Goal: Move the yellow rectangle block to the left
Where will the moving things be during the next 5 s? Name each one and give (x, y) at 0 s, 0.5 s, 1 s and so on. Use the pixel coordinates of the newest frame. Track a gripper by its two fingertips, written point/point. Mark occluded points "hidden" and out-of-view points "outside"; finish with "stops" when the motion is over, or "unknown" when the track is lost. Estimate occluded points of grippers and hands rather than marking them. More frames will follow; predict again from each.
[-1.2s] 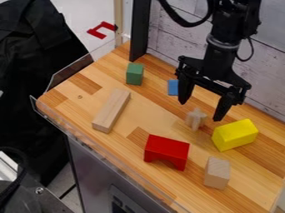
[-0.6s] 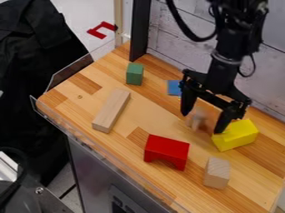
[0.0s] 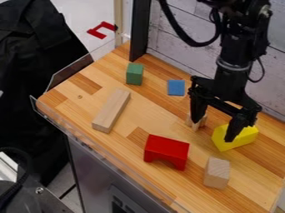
yellow rectangular block: (235, 135) (235, 135) (235, 135) (233, 137) (231, 135) (217, 117) (187, 106) (161, 102) (156, 105) (152, 108) (148, 109)
black robot gripper: (195, 122)/(228, 141) (216, 121)/(246, 143) (224, 124)/(253, 147) (222, 130)/(246, 151) (220, 131)/(242, 147) (204, 118)/(229, 126) (175, 111)/(200, 111) (149, 110)/(174, 102) (148, 114)/(169, 103) (147, 117)/(165, 104) (147, 119)/(162, 104)

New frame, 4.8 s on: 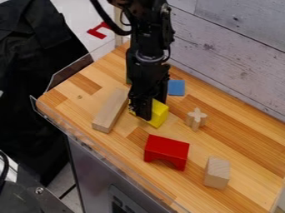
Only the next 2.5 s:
black robot gripper: (147, 120)/(162, 105) (145, 121)/(163, 104) (142, 109)/(166, 94) (143, 95)/(171, 87) (147, 92)/(179, 94) (151, 89)/(186, 100)

